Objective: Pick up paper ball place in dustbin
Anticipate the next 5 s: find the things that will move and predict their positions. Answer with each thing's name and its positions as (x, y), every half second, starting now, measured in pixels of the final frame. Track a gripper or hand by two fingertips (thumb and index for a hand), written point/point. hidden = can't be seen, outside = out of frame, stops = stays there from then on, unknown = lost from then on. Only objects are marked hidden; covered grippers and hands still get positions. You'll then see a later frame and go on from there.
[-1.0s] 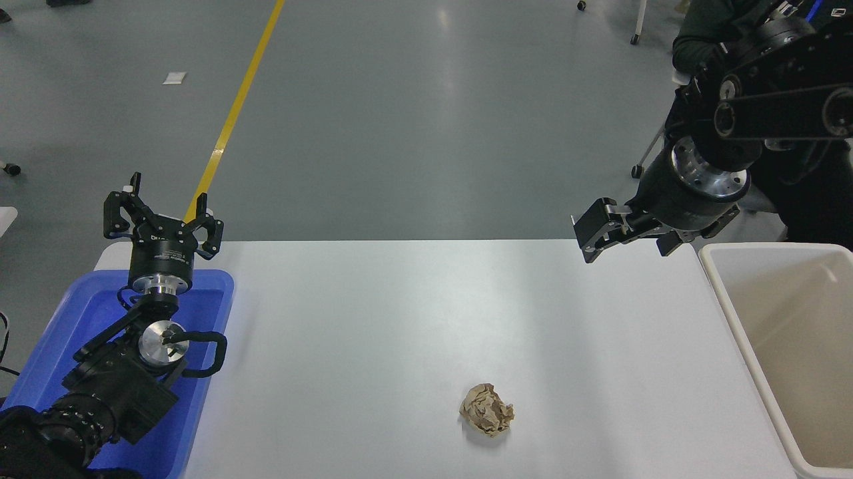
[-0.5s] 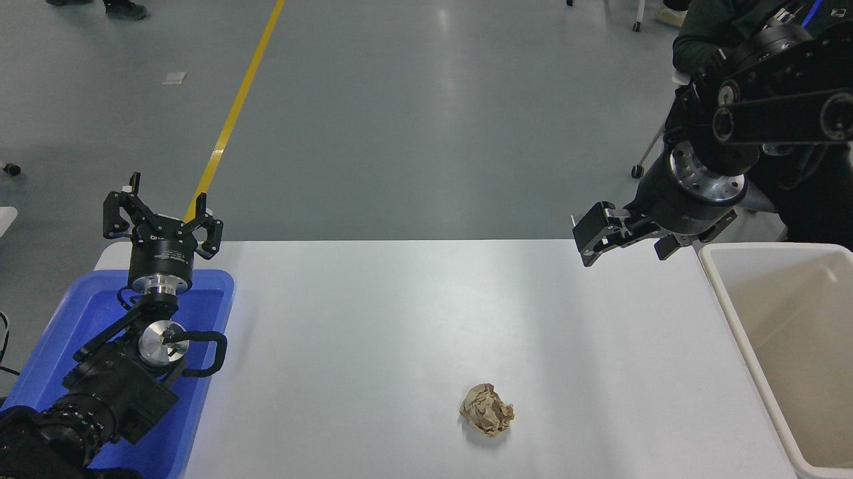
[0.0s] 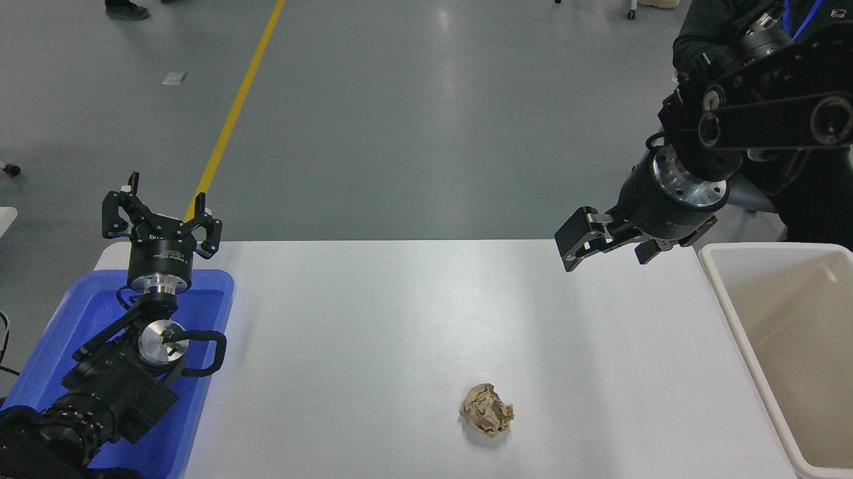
crumpled brown paper ball: (488, 410) (488, 410) (488, 410) (488, 410) (488, 410) (489, 410) (492, 410) (491, 408) (494, 407) (518, 374) (614, 261)
Rubik's cube: hidden (816, 55) (817, 65) (803, 73) (808, 64) (809, 58) (812, 71) (808, 78) (817, 72) (817, 62) (809, 56)
right hand: outside (832, 51)/(813, 68) (830, 57)/(821, 74) (817, 60)/(804, 87) (820, 55)/(806, 77) (821, 50)/(813, 67) (825, 57)/(820, 81) (820, 60)/(817, 75) (826, 60)/(816, 85) (833, 60)/(821, 78) (825, 55)/(821, 71)
robot's right gripper: (572, 263)/(640, 257) (527, 297)/(589, 291) (461, 336)/(518, 337) (462, 349)/(515, 356) (448, 372)/(499, 382) (450, 385)/(500, 396) (458, 397)/(507, 406) (479, 400)/(488, 402) (487, 400)/(487, 400) (506, 365)/(506, 365) (591, 265)/(591, 265)

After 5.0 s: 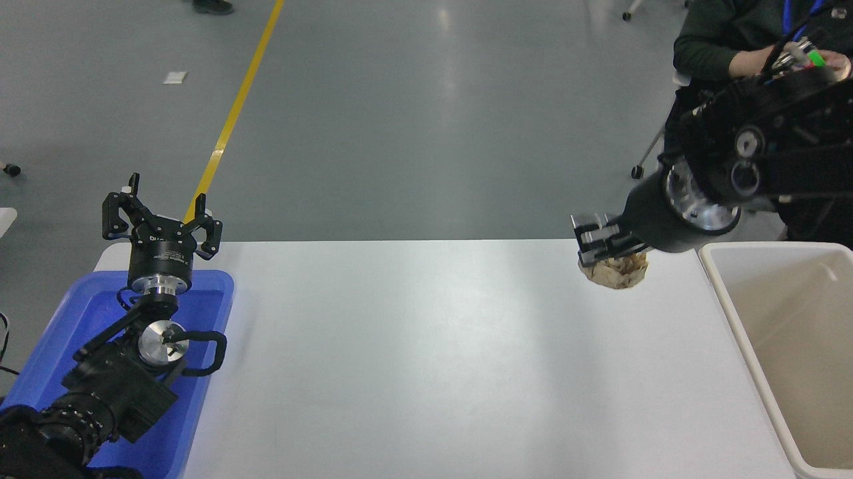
crumpled brown paper ball: (613, 262) (662, 223) (772, 97) hidden hidden (834, 319) (827, 351) hidden hidden hidden hidden
Rubik's cube: (809, 56) hidden hidden (806, 81) (809, 93) (822, 146) (824, 152) (803, 134) (803, 154) (829, 160) (837, 180)
left hand: (794, 48)/(797, 63) outside outside (809, 64)/(805, 80) (800, 82)/(804, 95) (813, 130)/(806, 144) (814, 134)/(821, 152) (804, 115)/(802, 129) (811, 134)/(803, 153) (829, 142)/(825, 160) (834, 162)/(826, 182)
right hand: (825, 55)/(821, 71) outside outside (817, 63)/(817, 82) (820, 75)/(817, 105) (835, 132)/(828, 159) (840, 143)/(829, 167) (818, 126)/(801, 147) (820, 137)/(814, 159) (843, 150)/(833, 167) (850, 175)/(833, 195)
robot's right gripper: (589, 268)/(589, 268) (635, 221)/(635, 221) (748, 86)/(748, 86) outside outside outside outside/(833, 372) outside/(835, 367) (838, 223)/(806, 271) (733, 135)/(694, 183) (641, 130)/(597, 172)

